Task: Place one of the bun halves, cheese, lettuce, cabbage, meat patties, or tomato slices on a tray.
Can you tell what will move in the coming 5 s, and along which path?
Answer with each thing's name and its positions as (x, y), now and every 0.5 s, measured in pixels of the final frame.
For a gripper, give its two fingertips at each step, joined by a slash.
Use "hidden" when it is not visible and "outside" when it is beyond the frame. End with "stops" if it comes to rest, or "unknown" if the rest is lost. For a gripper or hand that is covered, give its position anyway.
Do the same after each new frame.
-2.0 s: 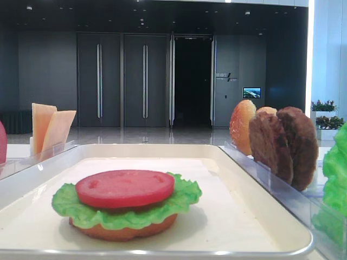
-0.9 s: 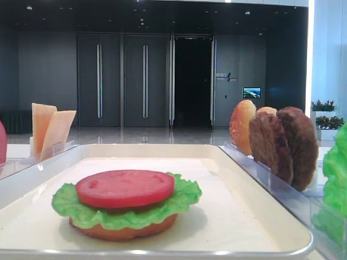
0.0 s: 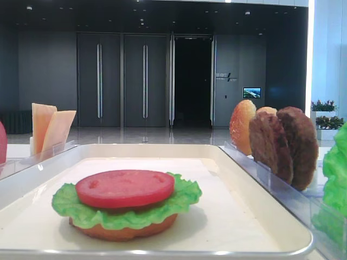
black two-finger gripper: outside outside outside outside outside (275, 33)/(332, 42) (244, 51)/(300, 59) (226, 77)/(280, 85) (225, 111)/(278, 114) (235, 137)/(280, 137) (255, 128)/(276, 128)

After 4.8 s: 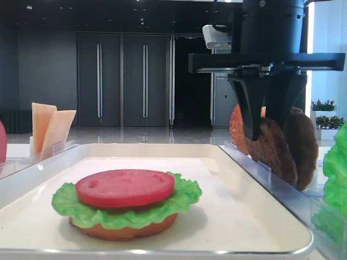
brown meat patty: (271, 153) (269, 128) (220, 74) (169, 39) (122, 90) (108, 145) (111, 139) (117, 140) (115, 145) (115, 145) (127, 161)
black two-finger gripper: (253, 140)/(274, 140) (258, 111)/(279, 110) (221, 50)/(241, 52) (179, 9)/(198, 16) (130, 57)/(151, 74) (117, 112)/(141, 127) (120, 108)/(143, 123) (127, 109)/(150, 125) (124, 115)/(148, 131) (125, 114)/(149, 130) (128, 96)/(166, 129)

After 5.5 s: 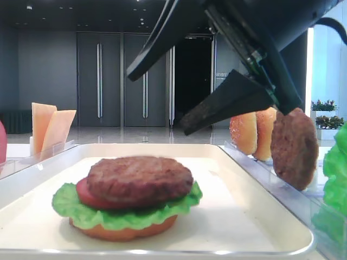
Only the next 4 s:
black two-finger gripper: (131, 77)/(184, 129) (180, 27)/(231, 74) (282, 2)/(333, 31) outside outside outside outside outside outside

